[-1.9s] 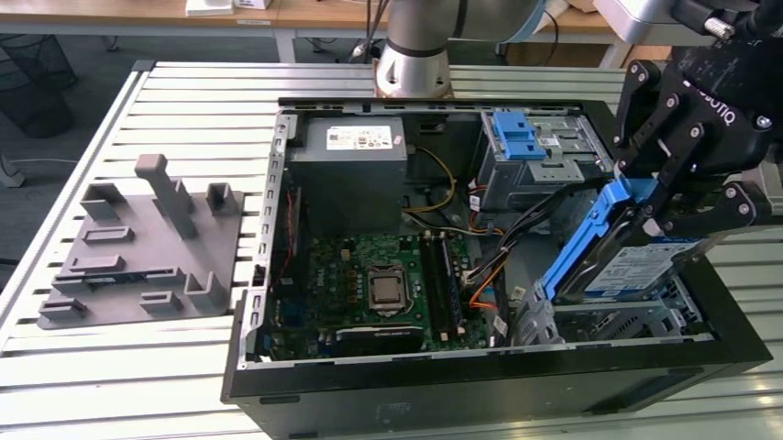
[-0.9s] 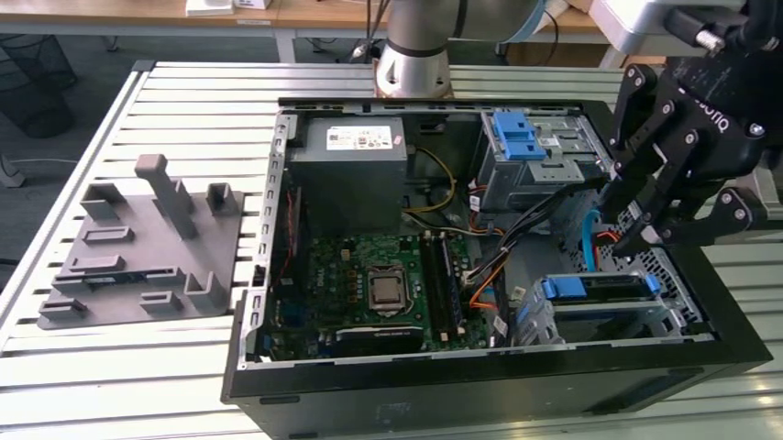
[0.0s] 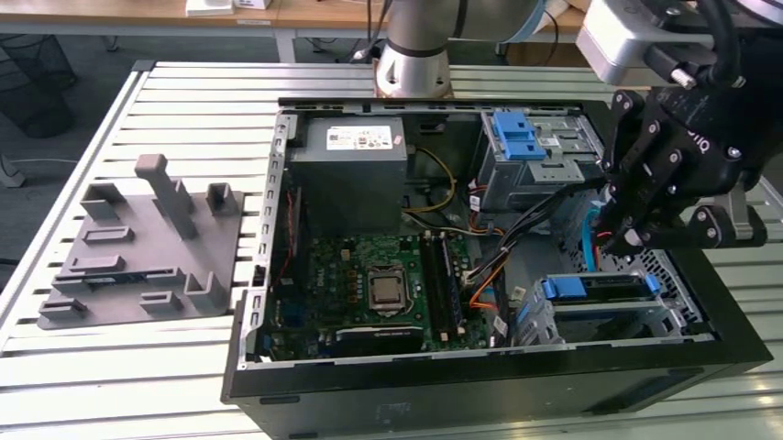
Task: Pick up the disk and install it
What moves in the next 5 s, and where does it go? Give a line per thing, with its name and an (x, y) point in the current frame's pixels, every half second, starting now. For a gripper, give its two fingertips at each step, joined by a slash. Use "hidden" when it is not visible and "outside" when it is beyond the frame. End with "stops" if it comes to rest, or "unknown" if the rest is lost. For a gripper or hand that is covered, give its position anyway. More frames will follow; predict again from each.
black robot gripper: (593, 224)/(607, 252) (589, 240)/(597, 252) (586, 249)/(592, 255) (585, 252)/(591, 258) (583, 254)/(589, 261) (582, 257)/(587, 263) (582, 257)/(587, 263) (582, 257)/(587, 263) (589, 257)/(595, 263) (600, 257)/(606, 263) (606, 257)/(612, 263)

